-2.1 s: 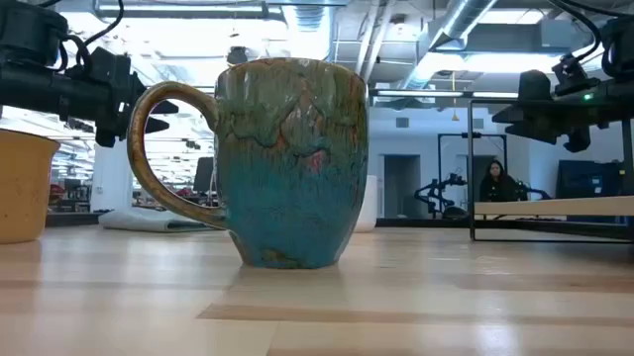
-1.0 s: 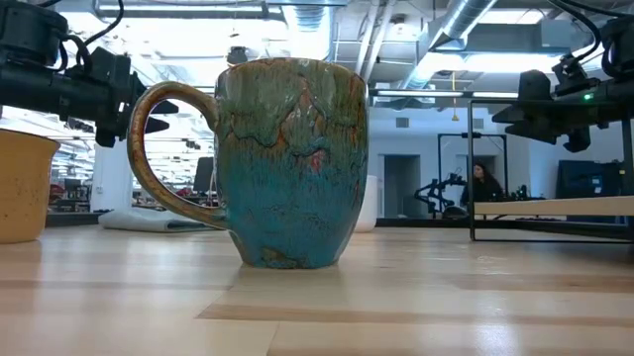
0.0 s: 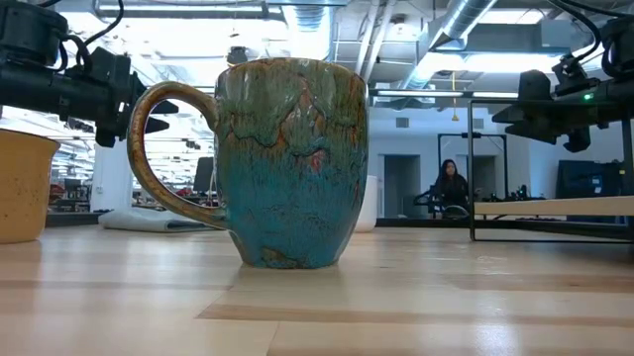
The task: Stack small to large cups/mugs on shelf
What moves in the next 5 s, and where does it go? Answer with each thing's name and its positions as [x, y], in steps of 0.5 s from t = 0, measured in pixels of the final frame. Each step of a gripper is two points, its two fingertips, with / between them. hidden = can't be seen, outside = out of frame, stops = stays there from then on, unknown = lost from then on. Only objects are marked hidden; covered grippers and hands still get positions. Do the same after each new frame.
robot's left gripper: [170, 127]/[179, 113] [170, 127]/[179, 113] [170, 127]/[179, 113] [168, 127]/[178, 114] [162, 127]/[175, 113] [163, 127]/[175, 112] [163, 123]/[176, 108] [167, 59]/[172, 39] [200, 27]/[200, 7] outside outside

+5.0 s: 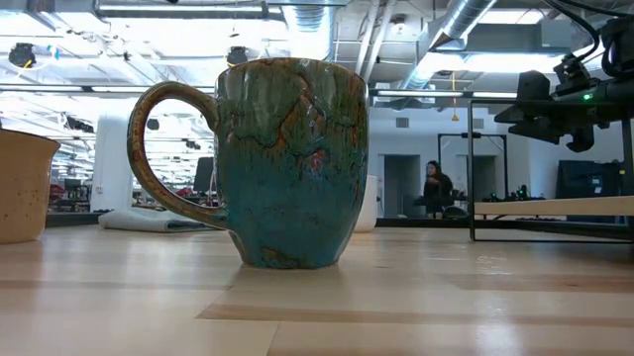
robot's left gripper: outside outside [199, 13]/outside [169, 12]/outside [181, 33]/outside [175, 70]/[182, 2] [164, 102]/[162, 50] [179, 113]/[187, 60] [191, 158]/[207, 124] [188, 173]/[217, 133] [199, 172]/[232, 134]

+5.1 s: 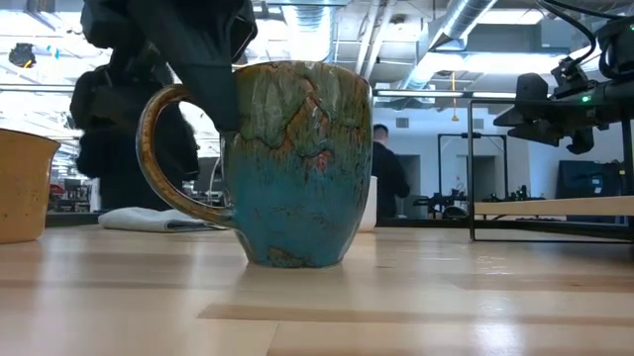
robot's left gripper: [198, 172]/[234, 134] [195, 170]/[225, 138] [185, 133]/[202, 114] [201, 130]/[207, 119] [188, 137]/[185, 121] [213, 157]/[202, 135] [207, 157]/[199, 148] [206, 156]/[202, 151] [210, 156]/[208, 152] [220, 152]/[219, 148] [219, 151]/[218, 148]

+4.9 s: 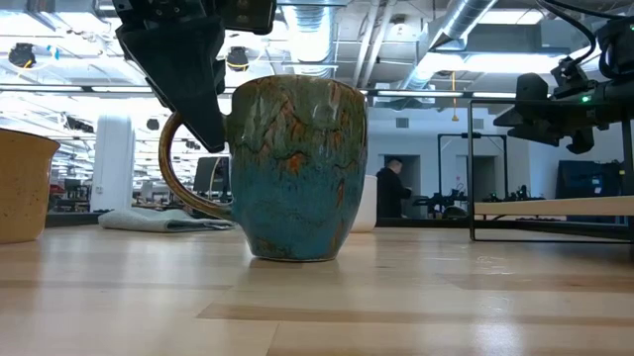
teal and brown glazed mug: [286, 166] [286, 166] [303, 161] [346, 143] [386, 115] [426, 88] [484, 74] [569, 81] [581, 83] [592, 85] [604, 87]
robot's left gripper: [220, 151]/[219, 148] [216, 151]/[215, 148] [228, 153]/[228, 150] [318, 133]/[320, 129] [364, 83]/[366, 79] [384, 54]/[386, 50] [451, 67]/[454, 63] [516, 77]/[520, 73] [509, 94]/[514, 90] [530, 77]/[535, 72] [550, 87]/[556, 82]

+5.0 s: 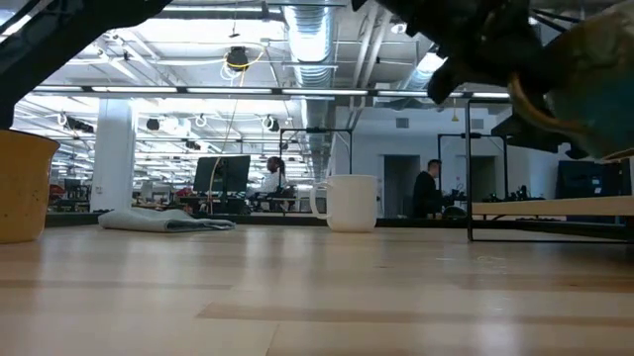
teal and brown glazed mug: [604, 87] [580, 120] [590, 130] [605, 136] stops
robot's left gripper: [550, 87]/[556, 82] [531, 116]/[536, 113] [540, 133]/[546, 130] [539, 130]/[556, 120] [541, 128]/[558, 118] [532, 135]/[550, 124] [447, 155]/[458, 147] [316, 129]/[316, 126] [304, 51]/[307, 45] [222, 18]/[228, 13] [125, 25]/[135, 15]

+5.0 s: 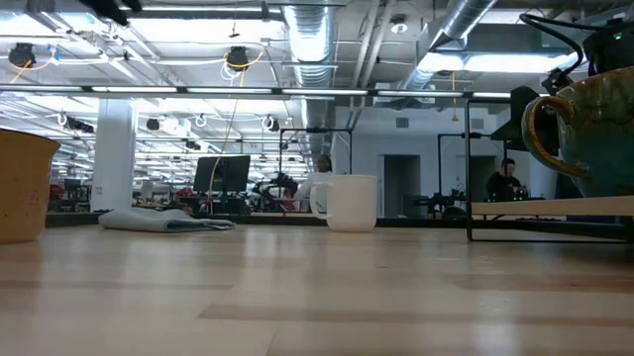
robot's left gripper: [125, 25]/[135, 15] outside/[4, 19] outside outside outside outside outside outside outside outside outside

